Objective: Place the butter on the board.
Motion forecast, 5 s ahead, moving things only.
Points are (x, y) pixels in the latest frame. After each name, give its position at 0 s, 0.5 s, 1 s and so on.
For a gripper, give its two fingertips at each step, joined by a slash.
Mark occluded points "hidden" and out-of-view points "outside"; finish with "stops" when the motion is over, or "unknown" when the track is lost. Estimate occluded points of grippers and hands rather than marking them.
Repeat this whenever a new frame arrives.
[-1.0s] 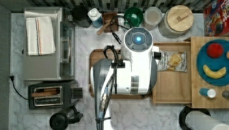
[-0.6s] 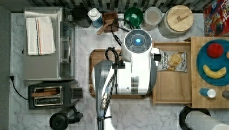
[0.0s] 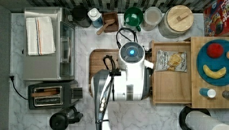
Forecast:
gripper: (129, 75)/(128, 72) (120, 88)/(119, 85) (111, 92)/(111, 89) (105, 88)/(104, 86) (104, 86)/(103, 83) (104, 89)/(103, 87) (105, 94)/(103, 86) (104, 98)/(101, 84) (104, 97)/(100, 83) stops

